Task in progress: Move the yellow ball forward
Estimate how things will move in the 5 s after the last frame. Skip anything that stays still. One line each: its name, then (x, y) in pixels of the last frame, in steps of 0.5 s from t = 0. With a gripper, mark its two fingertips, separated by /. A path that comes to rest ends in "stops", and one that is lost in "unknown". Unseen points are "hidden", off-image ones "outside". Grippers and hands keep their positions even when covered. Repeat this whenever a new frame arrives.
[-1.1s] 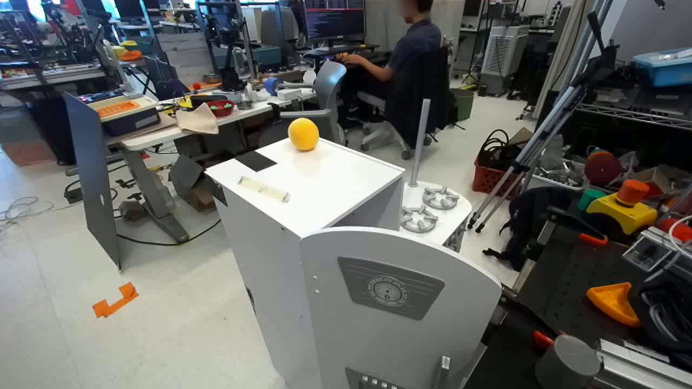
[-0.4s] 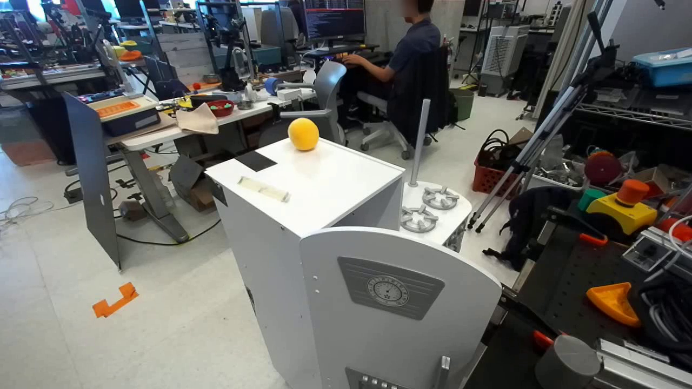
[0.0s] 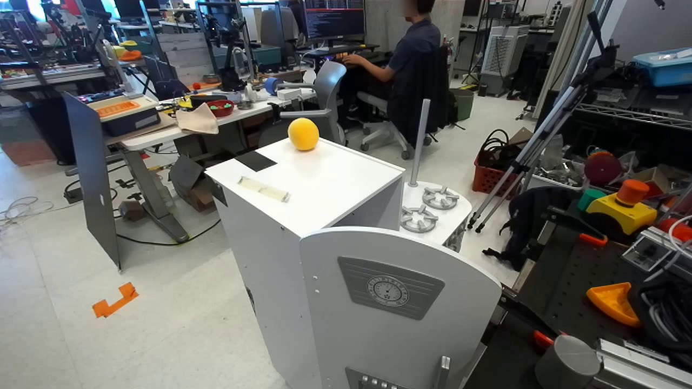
yellow ball: (304, 134) (304, 134) (304, 134) (304, 134) (304, 134) (304, 134) (305, 134) (308, 132) (312, 131) (325, 136) (327, 150)
gripper: outside (498, 29)/(470, 25) (424, 56)/(391, 49) (378, 86)/(341, 81) (352, 110)/(314, 106) (338, 123)/(299, 119) (328, 135)/(290, 132) (326, 146)/(298, 145) (318, 144)/(308, 144) (335, 151)/(327, 152) (338, 165)/(330, 167)

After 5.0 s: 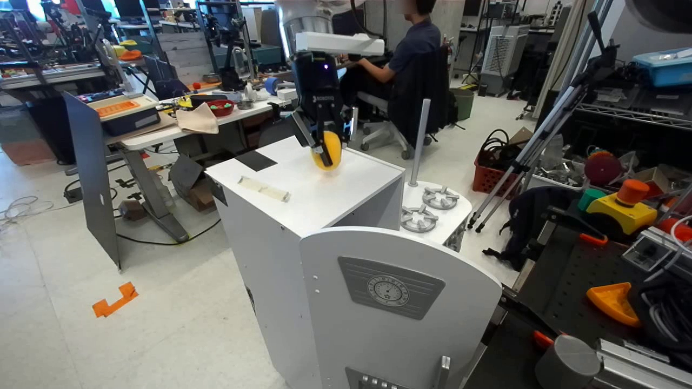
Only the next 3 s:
yellow ball: (327, 150) (338, 168) (345, 173) (347, 171) (350, 170) (357, 165) (358, 165)
gripper: (338, 165)/(330, 167) (355, 183)/(347, 186) (360, 186)/(352, 189) (371, 176)/(340, 187) (372, 164)/(331, 176) (360, 127)/(322, 136) (341, 87)/(306, 91)

